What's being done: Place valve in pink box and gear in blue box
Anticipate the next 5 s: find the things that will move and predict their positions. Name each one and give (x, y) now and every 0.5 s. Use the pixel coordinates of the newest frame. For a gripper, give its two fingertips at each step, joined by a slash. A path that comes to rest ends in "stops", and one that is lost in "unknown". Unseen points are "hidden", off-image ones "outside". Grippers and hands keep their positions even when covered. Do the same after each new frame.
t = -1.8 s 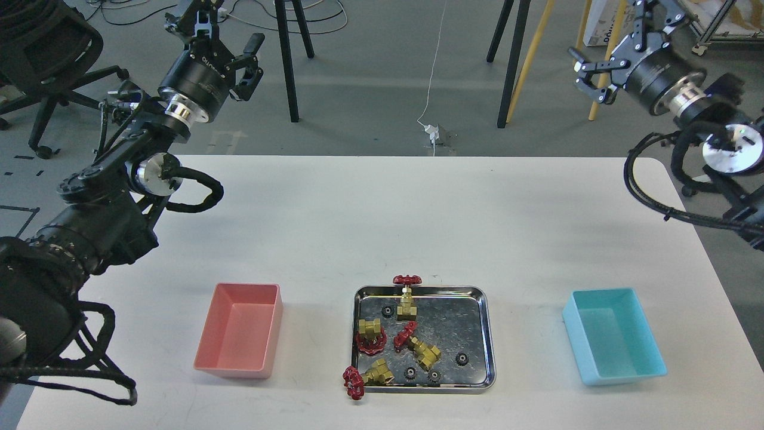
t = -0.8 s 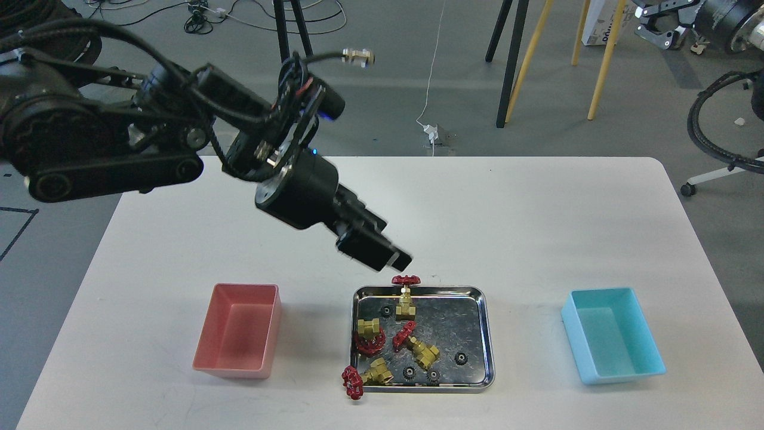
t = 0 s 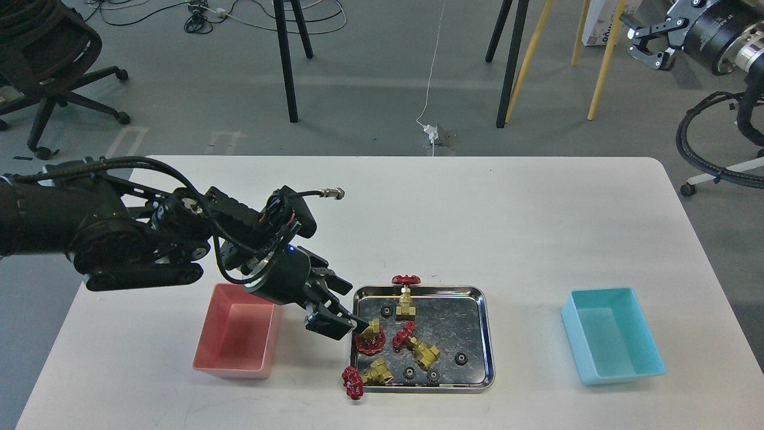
brass valve with red handwheel: (370, 336) (370, 336) (371, 336) (372, 337) (372, 331) (338, 302) (275, 291) (239, 320) (247, 322) (257, 317) (258, 317)
robot's left gripper: (361, 325)/(344, 291) (368, 342)/(353, 308) (375, 346)/(362, 317) (380, 337)/(373, 323) (377, 326)/(375, 323) (360, 285)/(358, 282) (254, 277)/(252, 274) (235, 311)/(233, 308) (249, 328)/(238, 308) (243, 311)/(223, 282) (269, 78)/(263, 110)
robot's right gripper: outside/(624, 9) outside/(622, 10) outside/(623, 17) outside/(624, 20) outside/(625, 24) outside/(623, 22) outside/(623, 7) outside/(619, 7) outside/(621, 9) outside/(604, 9) (445, 134)/(483, 152)

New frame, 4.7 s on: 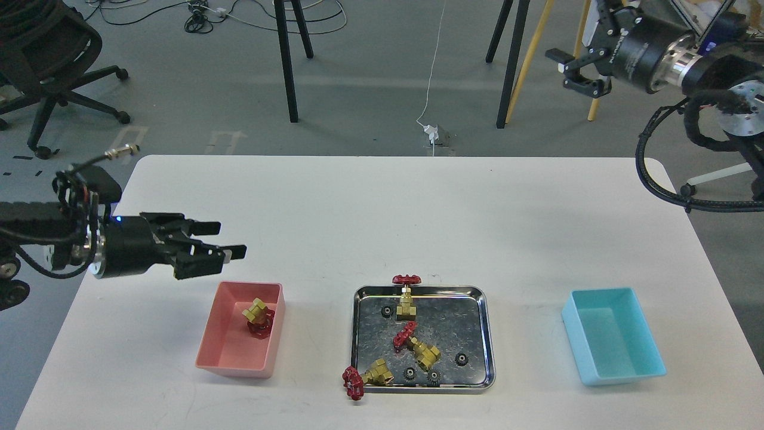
small black gear: (462, 358) (462, 358) (462, 358) hidden hidden hidden hidden hidden (471, 327) (609, 319) hidden
robot's left gripper: (240, 232)/(213, 215) (307, 21)/(319, 75) (336, 4)/(361, 62) (339, 20)/(363, 75) (338, 29)/(362, 82) (337, 36)/(360, 88) (335, 40)/(358, 92) (332, 45)/(355, 96) (332, 46)/(354, 97) (341, 67)/(363, 116) (341, 72)/(363, 120)
robot's right gripper: (534, 2)/(527, 64) (439, 240)/(480, 225) (469, 346)/(484, 301) (470, 365)/(476, 338) (469, 369)/(475, 346) (461, 372)/(467, 349) (455, 371)/(461, 348) (459, 365)/(460, 364) (460, 284)/(461, 284) (607, 315)/(616, 308) (561, 261)/(608, 246)

